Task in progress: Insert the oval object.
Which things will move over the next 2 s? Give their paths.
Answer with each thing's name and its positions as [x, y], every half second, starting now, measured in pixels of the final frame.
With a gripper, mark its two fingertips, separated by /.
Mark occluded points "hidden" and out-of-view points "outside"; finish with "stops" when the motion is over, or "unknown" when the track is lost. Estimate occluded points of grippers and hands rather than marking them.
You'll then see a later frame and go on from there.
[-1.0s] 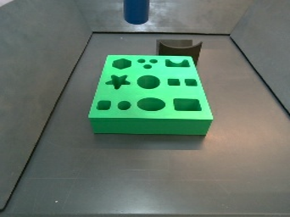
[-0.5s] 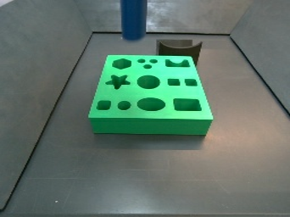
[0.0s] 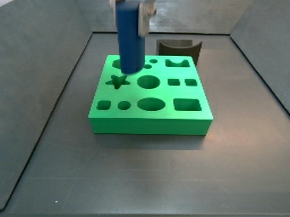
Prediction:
blue oval peg: [130, 37] [132, 58] [139, 72] [145, 78] [147, 79]
gripper: [141, 33]/[121, 28] [139, 55]/[126, 48] [145, 71]/[136, 62] [145, 77]/[143, 67] [145, 77]/[147, 68]

